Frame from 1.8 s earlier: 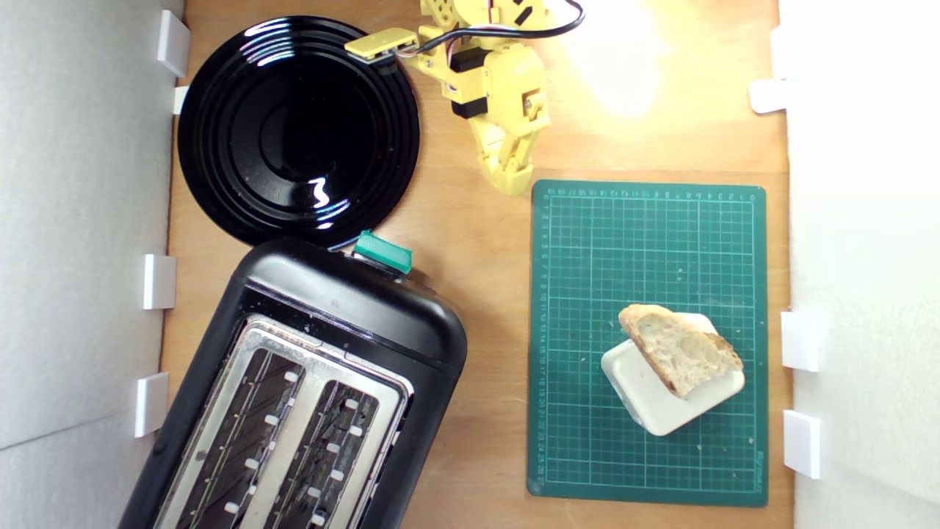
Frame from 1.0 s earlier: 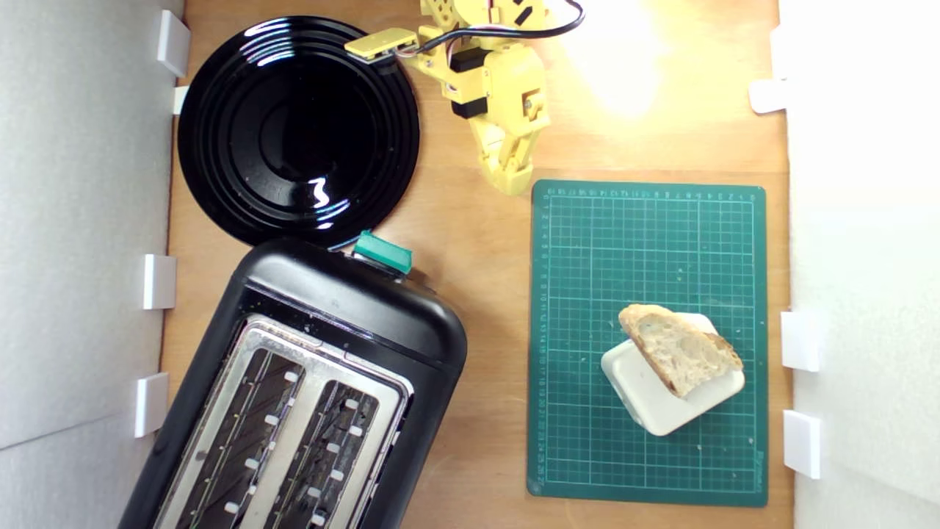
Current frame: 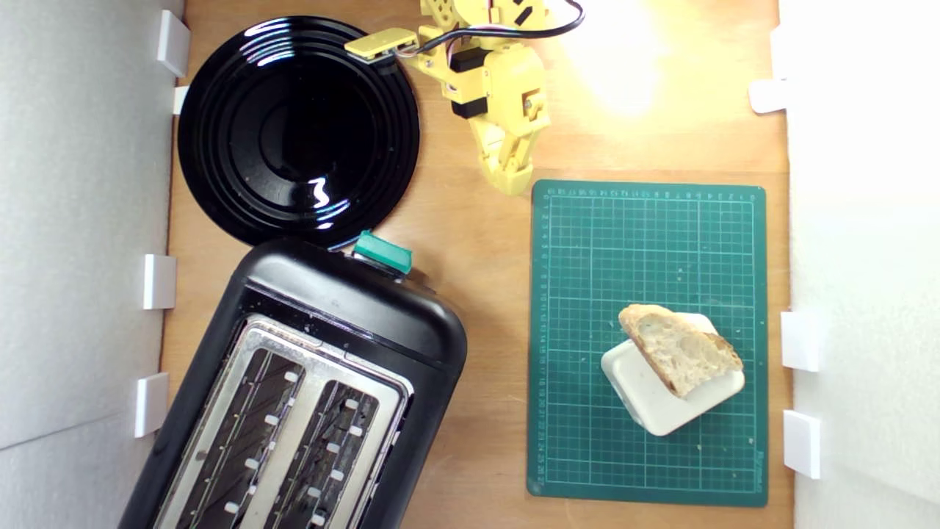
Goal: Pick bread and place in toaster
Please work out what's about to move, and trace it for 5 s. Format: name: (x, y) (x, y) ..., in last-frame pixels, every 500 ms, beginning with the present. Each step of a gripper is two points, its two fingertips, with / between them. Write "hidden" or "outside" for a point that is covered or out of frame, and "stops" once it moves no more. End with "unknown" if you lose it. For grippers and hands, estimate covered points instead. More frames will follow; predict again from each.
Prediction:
yellow robot gripper: (504, 185)/(515, 191) (504, 185)/(515, 191) (504, 185)/(515, 191) (503, 182)/(514, 188) (500, 203)/(513, 211) (518, 217)/(532, 225) (542, 227)/(557, 235) (565, 237)/(581, 245) (574, 258)/(595, 267) (580, 270)/(615, 281) (593, 276)/(634, 290)

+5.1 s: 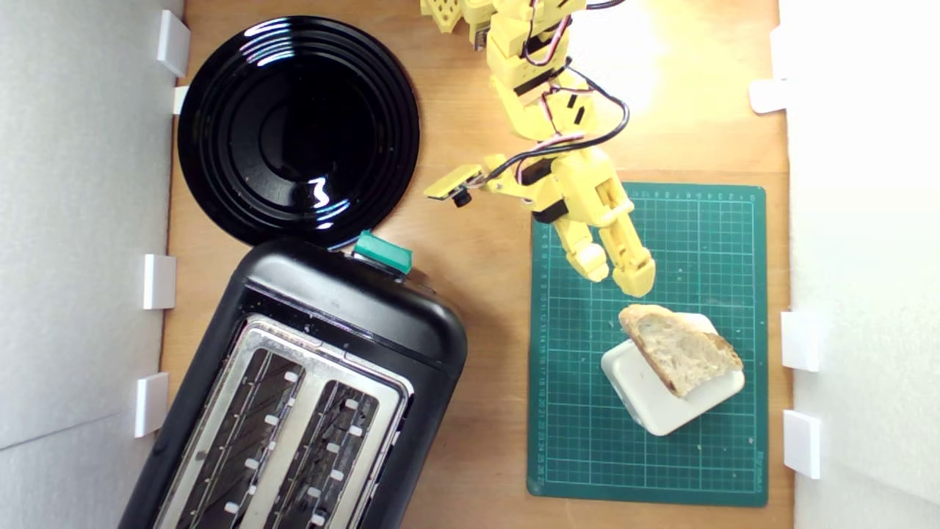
slice of bread: (680, 350) (680, 350) (680, 350) (680, 350) (680, 350) (680, 350) (680, 350) (684, 353) (685, 357) (678, 365) (659, 380)
yellow robot gripper: (598, 278)/(637, 292) (618, 291)/(660, 303) (623, 298)/(663, 309) (626, 304)/(665, 316) (629, 311)/(667, 322) (634, 315)/(676, 326) (637, 316)/(680, 326) (644, 318)/(678, 327) (648, 320)/(676, 329) (639, 323)/(672, 334) (619, 323)/(658, 339)

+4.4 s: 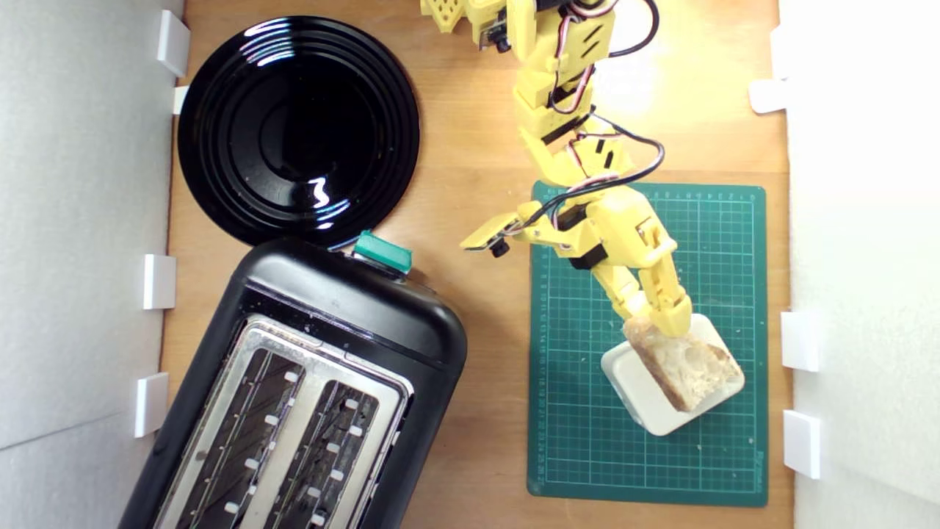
slice of bread: (681, 361) (663, 377) (645, 393) (605, 396) (478, 350) (352, 304) (261, 285) (245, 310) (242, 331) (245, 345) (233, 350)
yellow robot gripper: (643, 323)/(674, 334) (623, 323)/(661, 338) (603, 322)/(648, 342) (564, 313)/(615, 337) (446, 271)/(505, 297) (329, 229)/(395, 256) (248, 213)/(314, 243) (239, 240)/(296, 268) (236, 265)/(289, 289) (239, 281)/(289, 306) (228, 288)/(275, 314)

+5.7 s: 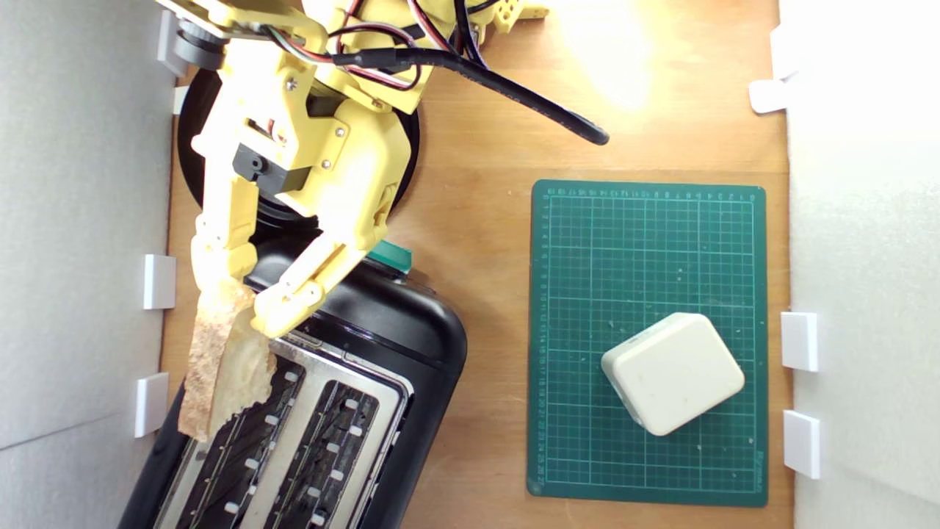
slice of bread: (226, 364) (229, 377) (236, 386) (250, 407) (254, 420) (266, 413) stops
yellow robot gripper: (220, 304)/(264, 329) (223, 320)/(263, 343) (229, 330)/(270, 355) (241, 353)/(280, 379) (245, 366)/(285, 394) (242, 369)/(304, 406) (203, 358)/(283, 399) (228, 330)/(324, 375) (322, 312)/(410, 344) (473, 262)/(554, 270) (520, 191)/(596, 195)

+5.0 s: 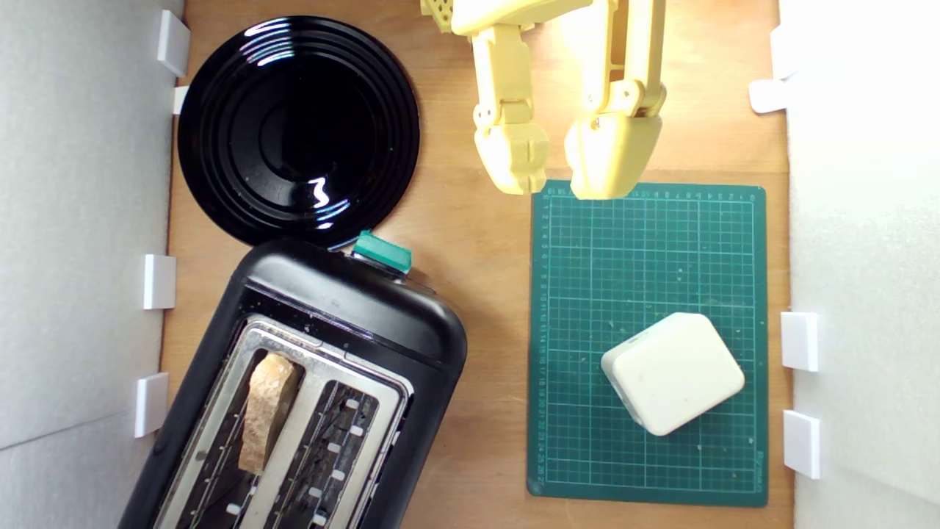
yellow robot gripper: (520, 191)/(596, 195) (525, 167)/(568, 175) (522, 158)/(547, 166) (514, 159)/(530, 166) (508, 161)/(521, 168) (502, 159)/(514, 165) (505, 163)/(517, 169) stops

